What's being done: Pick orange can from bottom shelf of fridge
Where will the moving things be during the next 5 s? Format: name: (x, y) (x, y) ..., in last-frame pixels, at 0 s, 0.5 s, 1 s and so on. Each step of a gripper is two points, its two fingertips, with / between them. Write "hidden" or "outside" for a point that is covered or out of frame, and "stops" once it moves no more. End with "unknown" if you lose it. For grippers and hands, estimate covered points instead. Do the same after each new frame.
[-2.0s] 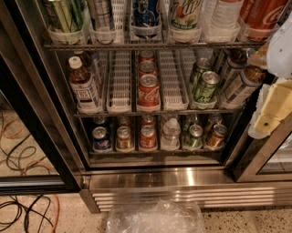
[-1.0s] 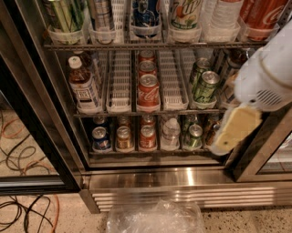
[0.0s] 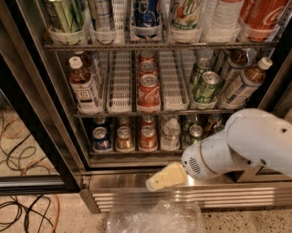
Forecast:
gripper with yellow fingers: (149, 186)/(186, 152) (142, 191)/(181, 171) (135, 197)/(176, 189) (131, 200)/(172, 203) (130, 198)/(171, 205) (129, 205)/(172, 205) (123, 223)/(173, 206) (123, 220)/(175, 202) (124, 217)/(177, 197) (133, 204)/(188, 189) (142, 192)/(198, 181)

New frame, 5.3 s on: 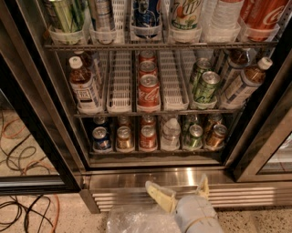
gripper with yellow fingers: (147, 183)/(204, 175) (154, 178)/(211, 173) (160, 172)/(217, 171) (168, 166)/(223, 167) (172, 161)/(227, 165) (176, 152)/(232, 160) (177, 155)/(232, 164) (178, 155)/(232, 165) (180, 156)/(233, 168) (180, 152)/(231, 165) (181, 149)/(230, 161)

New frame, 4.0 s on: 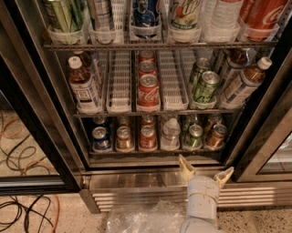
gripper with yellow fingers: (180, 156)/(233, 168) (180, 152)/(231, 165) (181, 149)/(230, 161) (184, 146)/(227, 157) (188, 146)/(222, 154) (190, 145)/(222, 153) (193, 144)/(223, 151) (196, 143)/(222, 151) (197, 143)/(221, 151) (198, 140)/(220, 148) (199, 137)/(219, 145)

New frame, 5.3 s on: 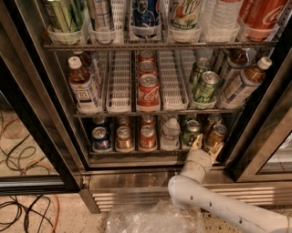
orange can: (216, 136) (217, 136) (216, 136) (216, 136) (215, 136) (217, 135) (221, 133) (224, 135) (226, 147) (239, 155) (240, 160)
orange can: (212, 124) (212, 124) (212, 124) (212, 124) (212, 124) (212, 124) (212, 124) (212, 126) (215, 132) (216, 135) (216, 136)
gripper with yellow fingers: (201, 134)/(222, 144) (204, 133)/(227, 143) (205, 132)/(227, 142) (206, 132)/(226, 141) (206, 132)/(226, 141) (207, 131)/(227, 140) (210, 129)/(232, 138) (212, 129)/(235, 139) (214, 143)/(239, 148) (225, 154)/(251, 154) (227, 160)/(253, 157)

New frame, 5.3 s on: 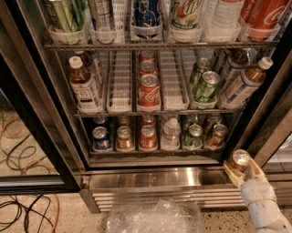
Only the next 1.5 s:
orange can: (238, 162) (232, 164) (226, 166) (222, 167)
gripper with yellow fingers: (225, 162)/(250, 158) (220, 168)/(244, 159) (215, 174)/(237, 160) (211, 176)/(232, 160)

